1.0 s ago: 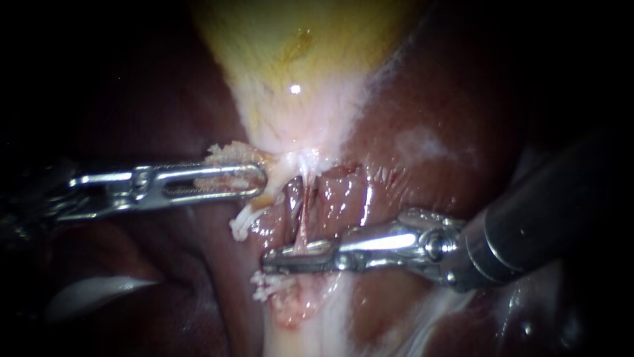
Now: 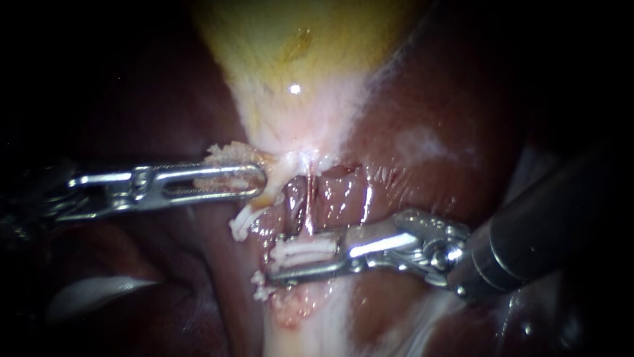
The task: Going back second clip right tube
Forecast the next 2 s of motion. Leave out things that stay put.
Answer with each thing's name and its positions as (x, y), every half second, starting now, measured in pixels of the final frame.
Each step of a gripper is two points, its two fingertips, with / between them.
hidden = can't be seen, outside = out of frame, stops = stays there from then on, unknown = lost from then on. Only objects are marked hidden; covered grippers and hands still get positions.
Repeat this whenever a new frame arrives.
white surgical clip: (303, 248) (309, 245) stops
right gripper: (266, 281)/(280, 241) (272, 274)/(289, 231) (283, 266)/(296, 222) (316, 259)/(329, 205) (350, 250)/(350, 192)

